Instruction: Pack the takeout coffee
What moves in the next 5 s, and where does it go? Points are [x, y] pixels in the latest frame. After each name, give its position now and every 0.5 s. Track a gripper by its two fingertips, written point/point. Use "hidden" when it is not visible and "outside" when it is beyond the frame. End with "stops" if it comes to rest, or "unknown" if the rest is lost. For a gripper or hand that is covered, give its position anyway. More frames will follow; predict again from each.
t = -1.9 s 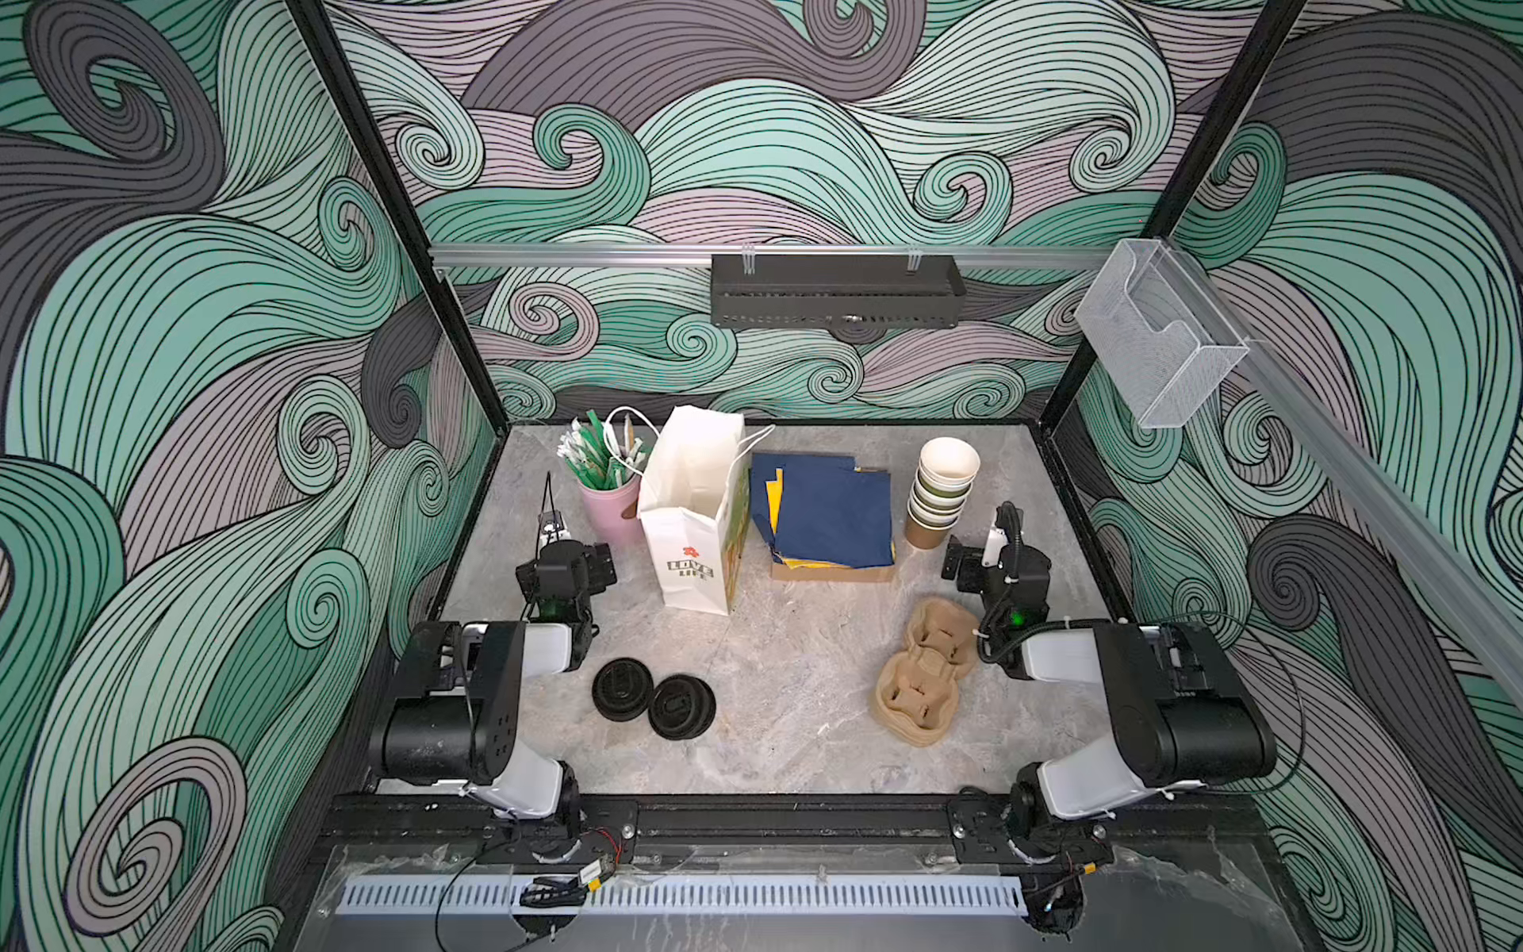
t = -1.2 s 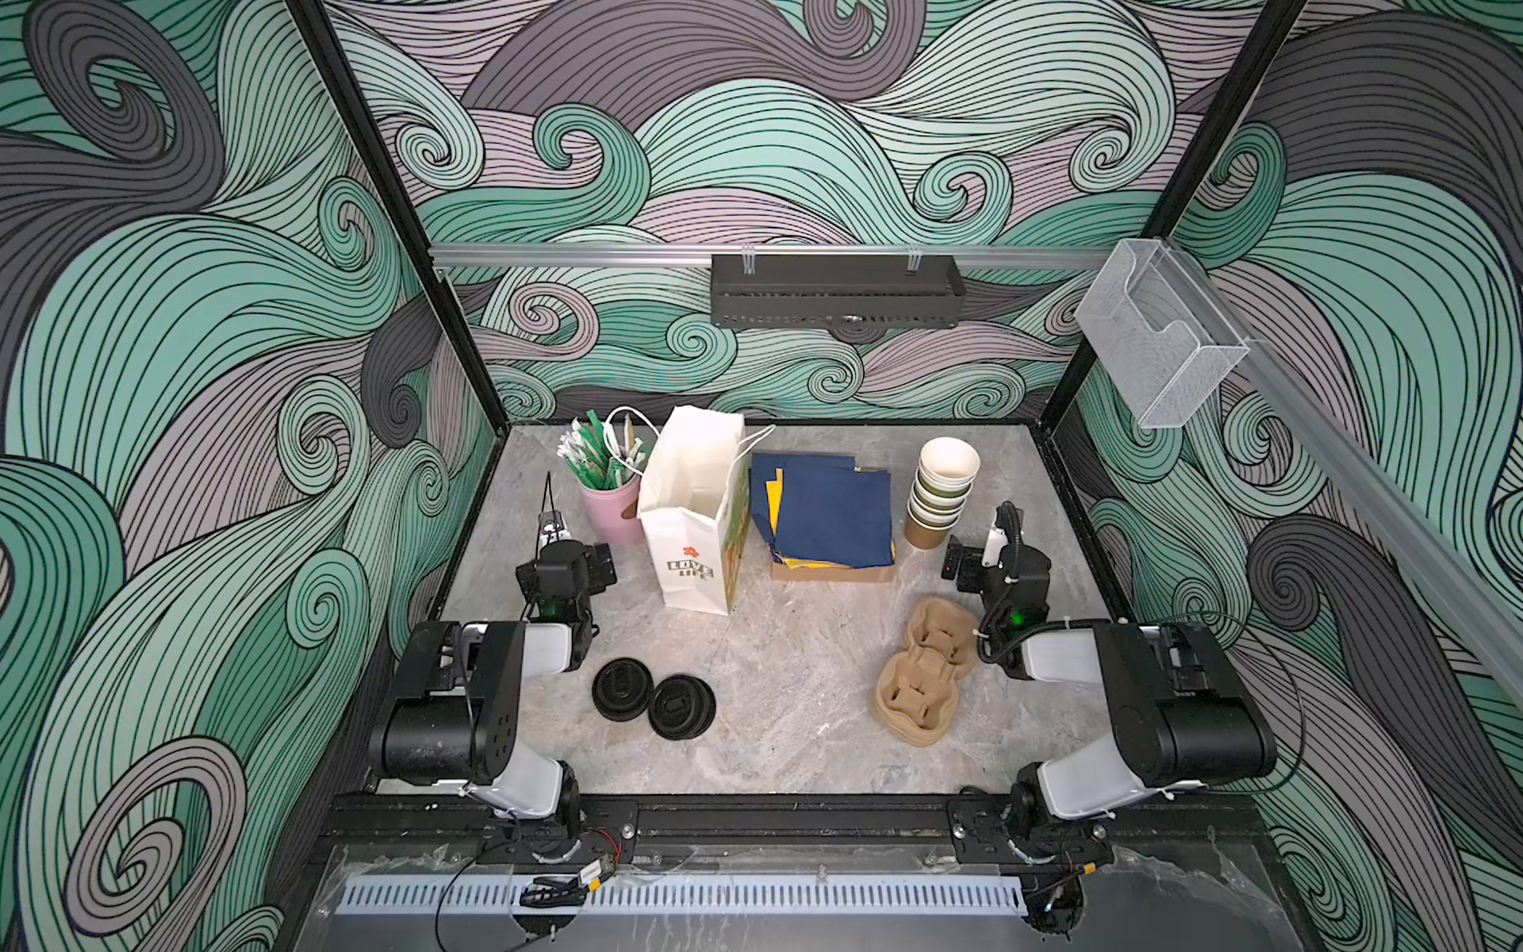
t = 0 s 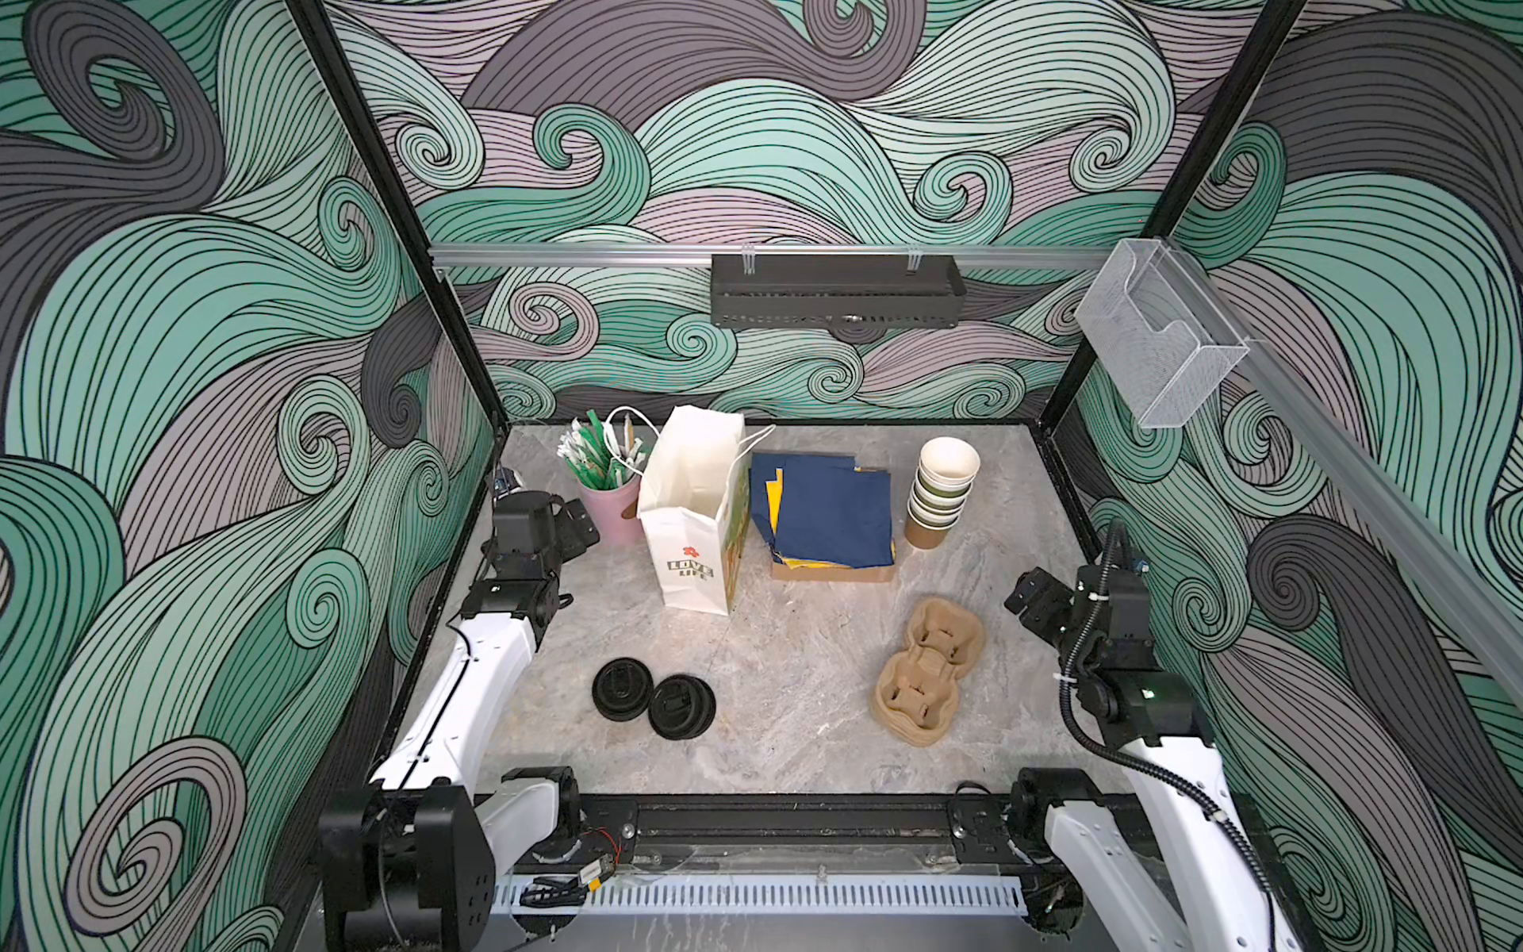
robot's left gripper: [520, 540]/[578, 511] [556, 612]/[604, 575] [610, 662]/[657, 628] [638, 679]/[688, 659] [729, 687]/[783, 701] [831, 674]/[882, 703] [836, 663]/[884, 689] [770, 605]/[828, 625] [808, 596]/[869, 618] [822, 592]/[883, 616] [823, 588]/[883, 611]
robot's right gripper: [1022, 579]/[1075, 617] [991, 654]/[1042, 692] [965, 691]/[1012, 720] [941, 677]/[991, 698] [951, 678]/[1004, 702] [956, 689]/[996, 715] [953, 675]/[989, 698] [989, 563]/[1033, 583] [978, 465]/[1016, 478] [967, 458]/[986, 463] [972, 464]/[979, 465]

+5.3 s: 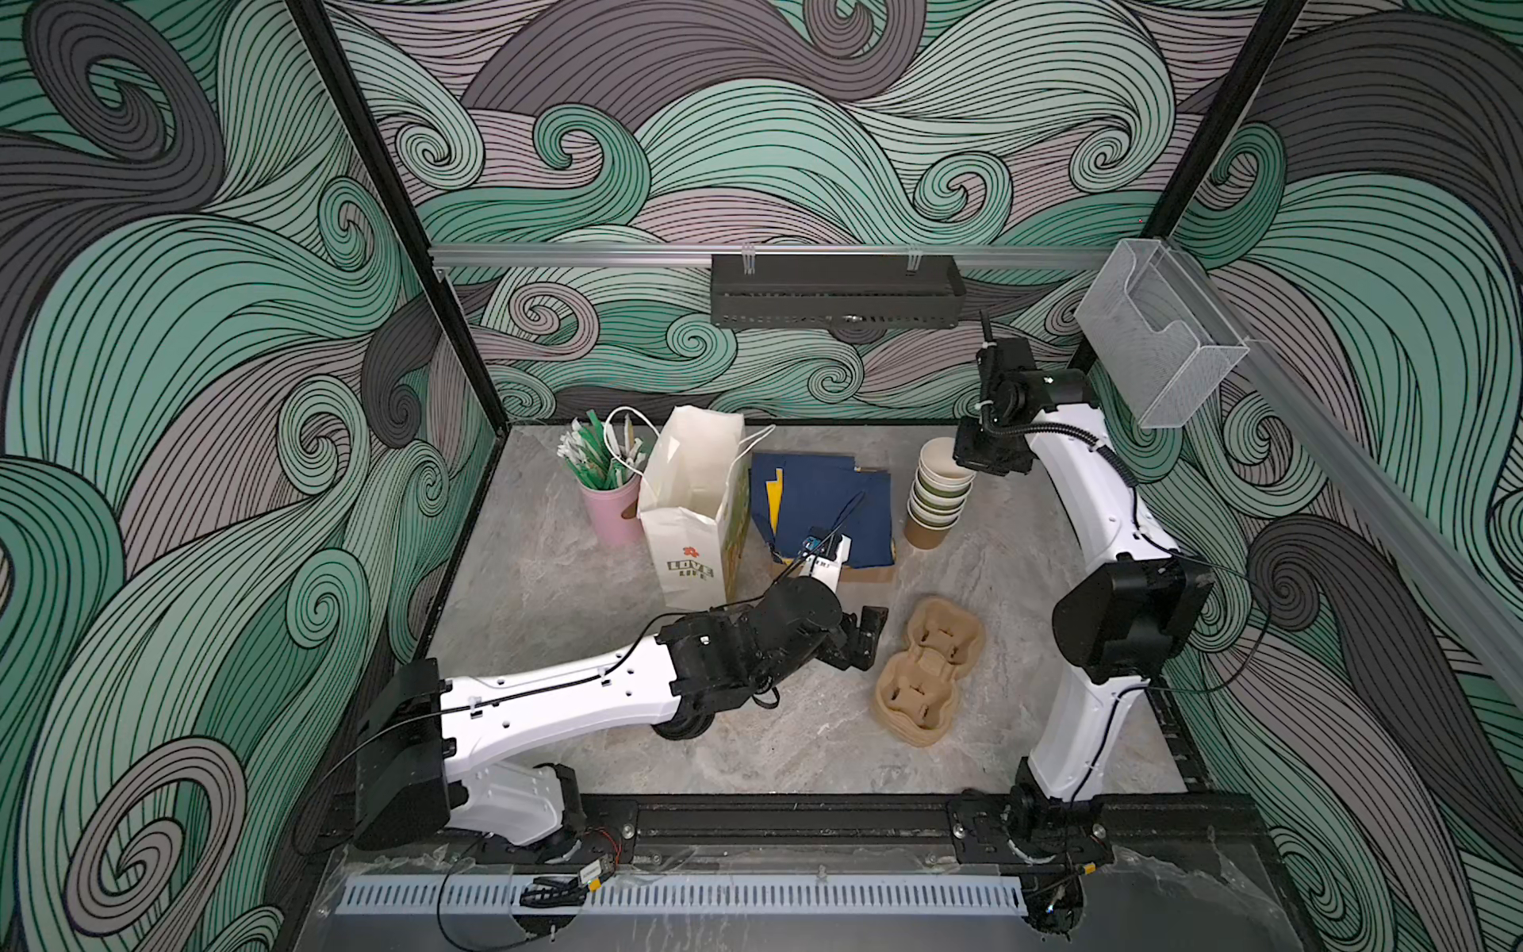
green paper cup: [945, 474] [946, 471] [954, 465] [956, 462] [953, 466] [952, 467] [954, 463] [957, 457] [960, 450] [975, 432] [1008, 425]
robot's left gripper: [823, 588]/[884, 611] [821, 586]/[882, 607] [813, 580]/[873, 592] [870, 515]/[910, 502] [910, 499]/[941, 481] [916, 486]/[936, 470] [922, 484]/[937, 471] [924, 485]/[937, 473] [920, 492]/[935, 480] [916, 491]/[939, 475] [901, 462]/[935, 444]
robot's right gripper: [973, 464]/[981, 465] [978, 464]/[978, 464] [998, 455]/[999, 455] [990, 457]/[991, 457] [985, 466]/[985, 466] [985, 464]/[985, 465] [984, 463]/[984, 464] [990, 456]/[991, 456] [995, 448]/[995, 449] [1017, 429]/[1017, 429] [1057, 422]/[1057, 422]

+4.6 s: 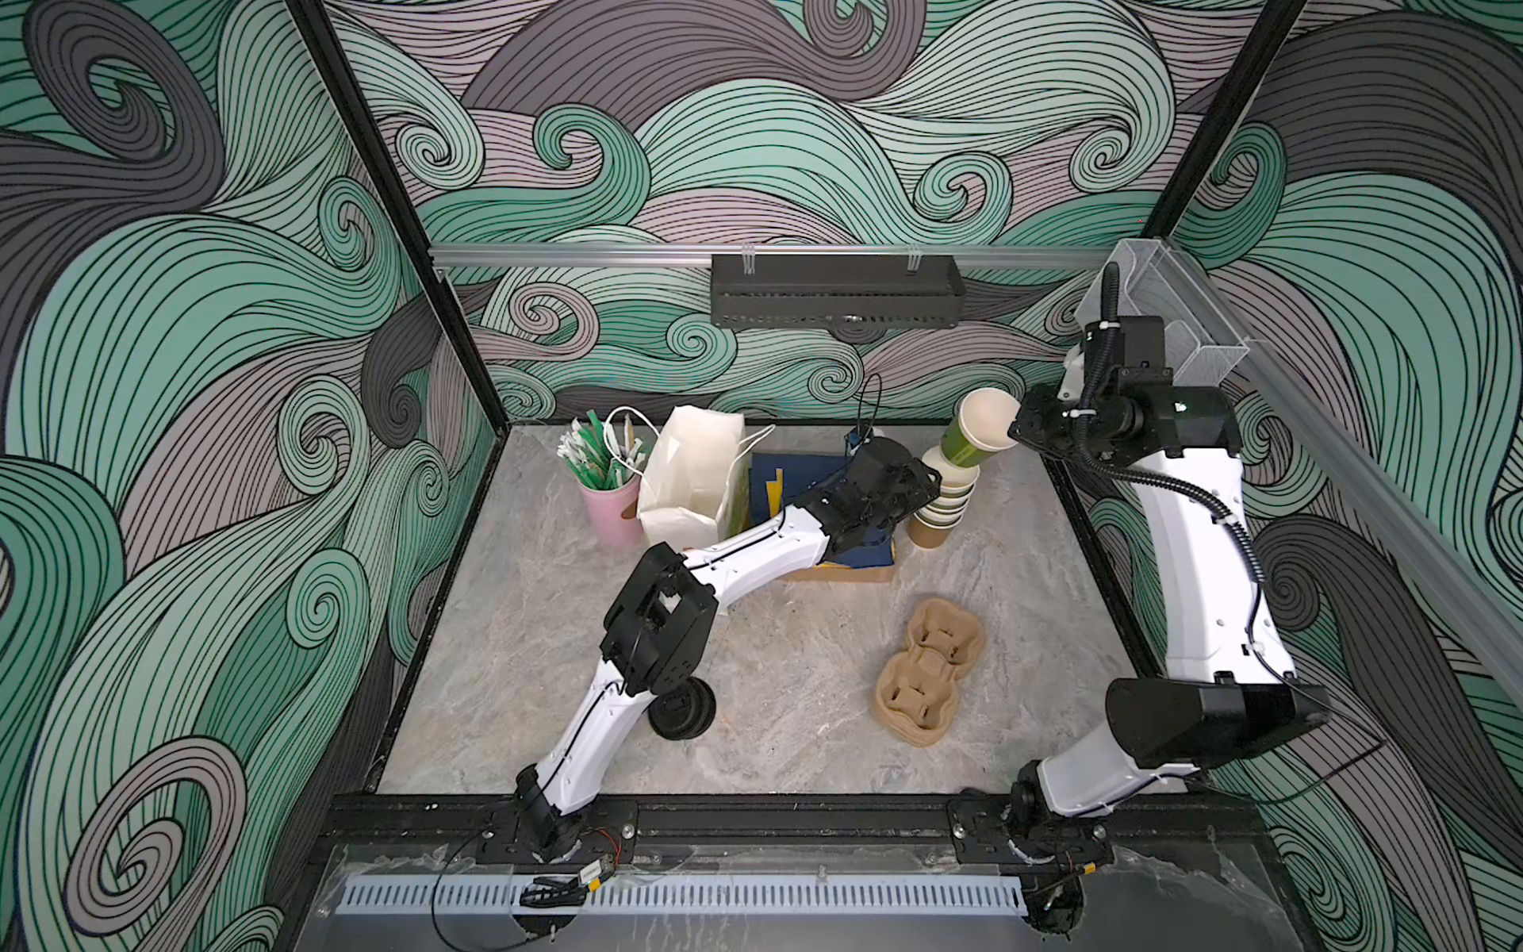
green paper cup: [978, 428] [1016, 424] [963, 541] [881, 630] [802, 653] [787, 656] stops
robot's left gripper: [915, 488]/[939, 472] [890, 462]/[926, 446] [804, 519]/[845, 507] [719, 625]/[756, 608] [655, 666]/[688, 640] [645, 665]/[678, 638] [648, 663]/[685, 640] [648, 680]/[691, 661] [640, 718]/[692, 688] [650, 722]/[698, 692] [654, 719]/[698, 689]
robot's right gripper: [1022, 429]/[1023, 429] [1064, 427]/[1065, 427] [1007, 540]/[1008, 540] [907, 622]/[907, 621] [819, 635]/[819, 635] [810, 637]/[813, 636] [819, 619]/[845, 611] [867, 618]/[894, 616] stops

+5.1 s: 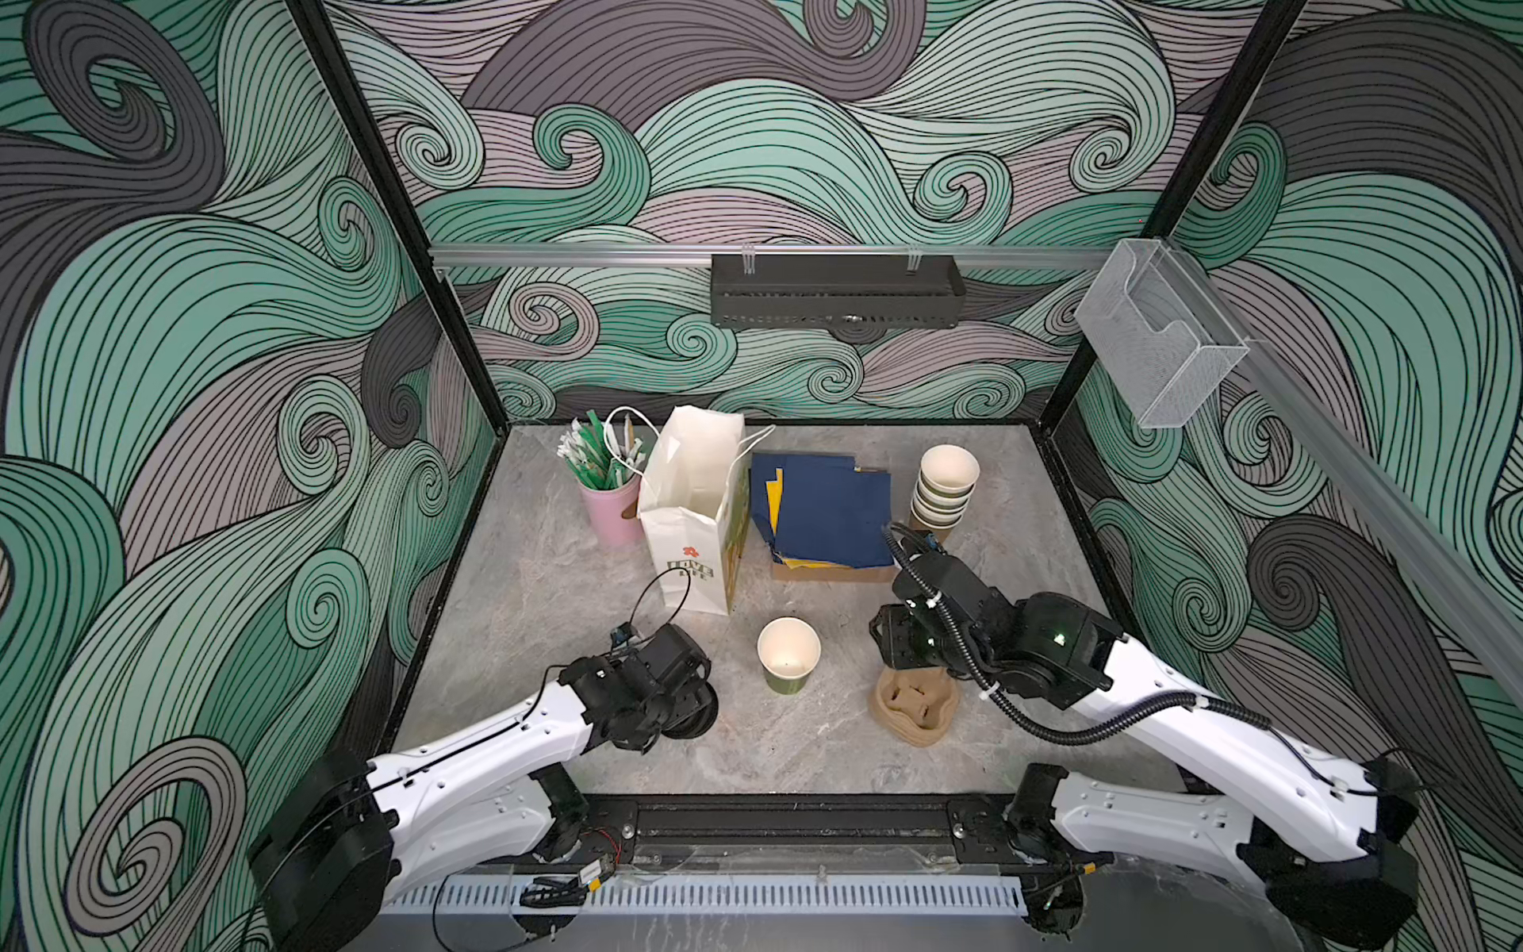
black plastic lid: [685, 704] [685, 702] [683, 702] [712, 666] [781, 659] [785, 654] stops
robot's left gripper: [655, 719]/[698, 690] [658, 720]/[698, 695] [650, 716]/[692, 696] [696, 667]/[738, 667] [762, 642]/[801, 668] [769, 636]/[806, 666] stops
robot's right gripper: [871, 628]/[898, 627] [871, 628]/[898, 627] [873, 627]/[901, 626] [896, 616]/[923, 620] [903, 616]/[930, 620] [920, 620]/[947, 626] stops

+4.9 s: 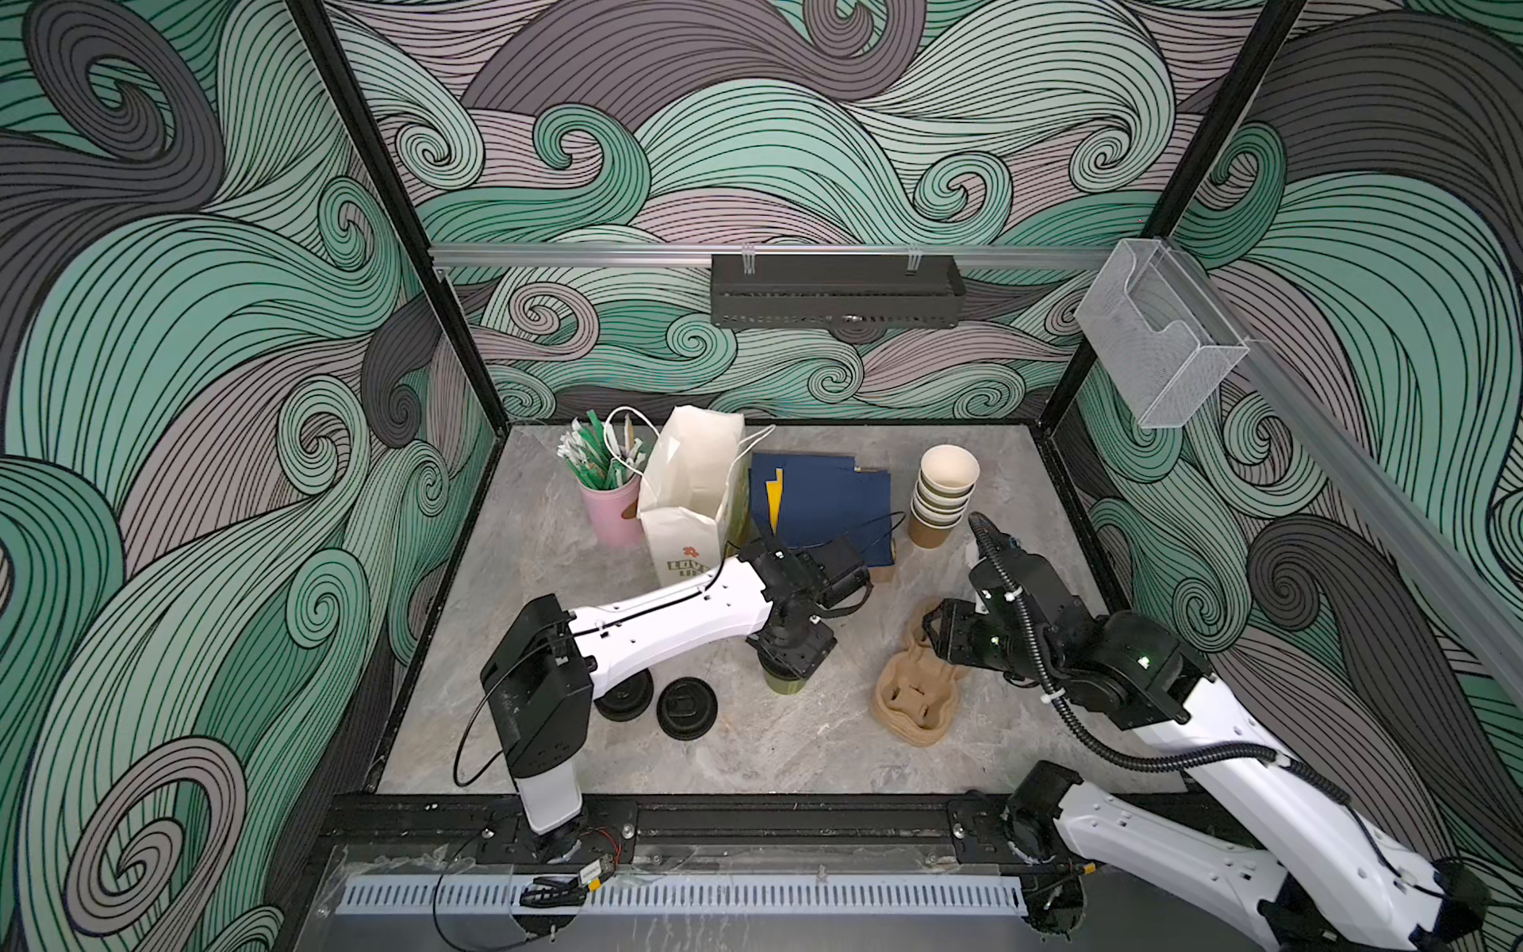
robot's left gripper: [772, 633]/[808, 663] [773, 637]/[811, 665] [774, 637]/[811, 666] [778, 637]/[811, 669] [779, 637]/[812, 669] [778, 634]/[816, 672] [783, 614]/[827, 653] [736, 636]/[786, 645] [724, 667]/[753, 659] [735, 673]/[757, 664] [750, 672]/[767, 664]
robot's right gripper: [924, 622]/[951, 628] [923, 627]/[950, 633] [888, 644]/[915, 656] [826, 626]/[856, 643] [810, 638]/[830, 650] [809, 644]/[824, 653] [809, 644]/[824, 652] [811, 639]/[832, 650] [830, 642]/[847, 649] [815, 650]/[840, 660] [801, 640]/[827, 649]

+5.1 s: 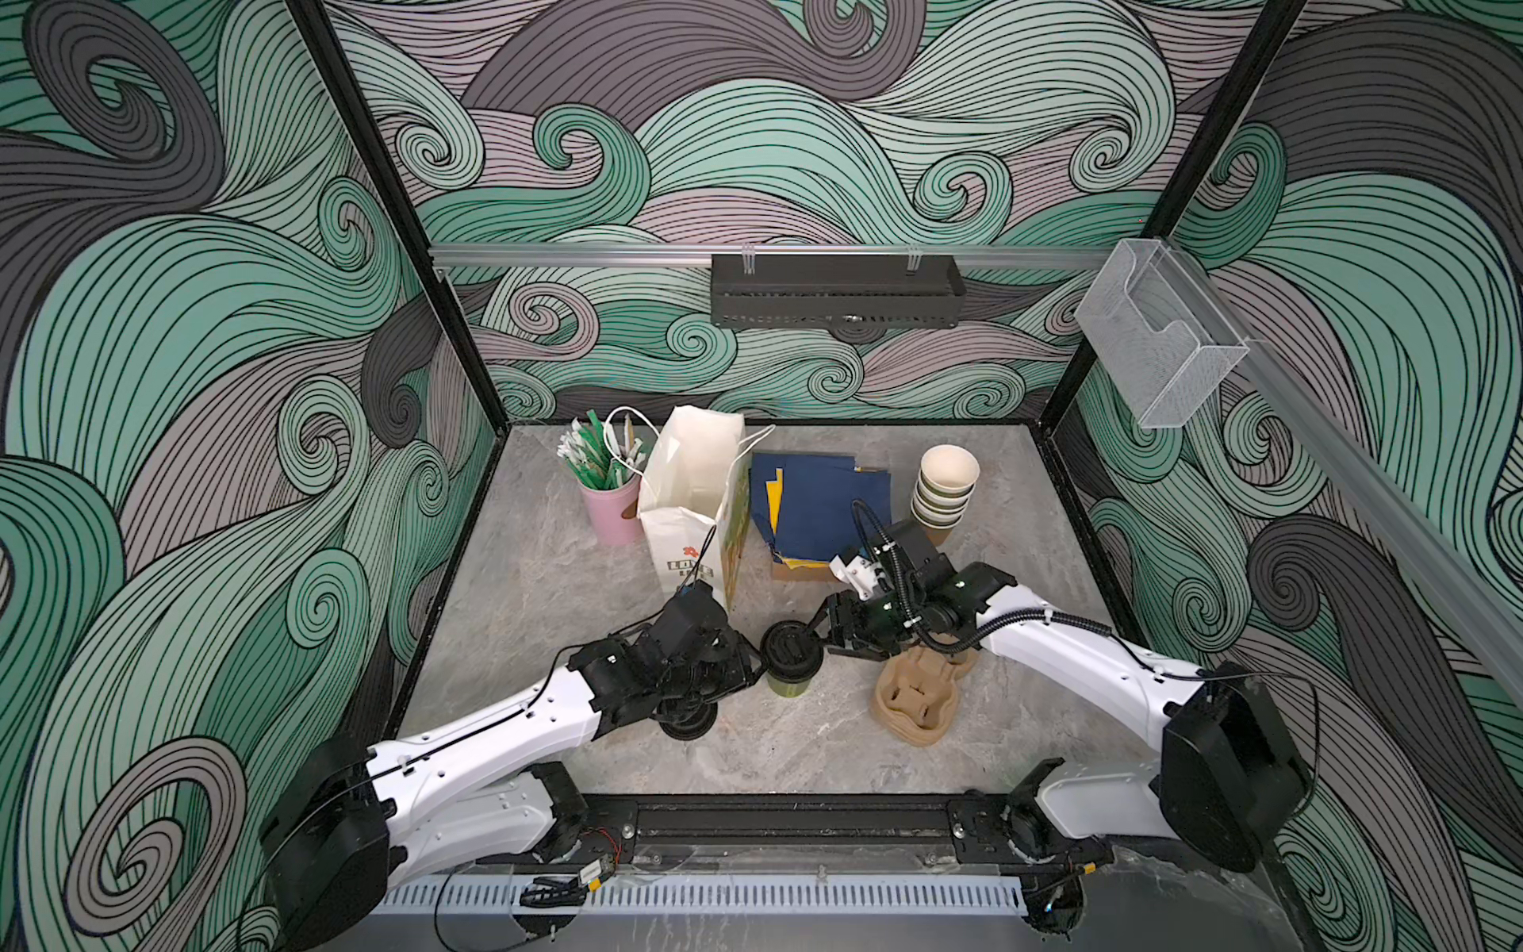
robot's right gripper: [801, 641]/[826, 650] [799, 646]/[823, 654] [800, 647]/[823, 655] [803, 647]/[825, 655] [801, 645]/[827, 655] [816, 640]/[840, 648] [833, 661]/[843, 665] [825, 659]/[829, 661] stops

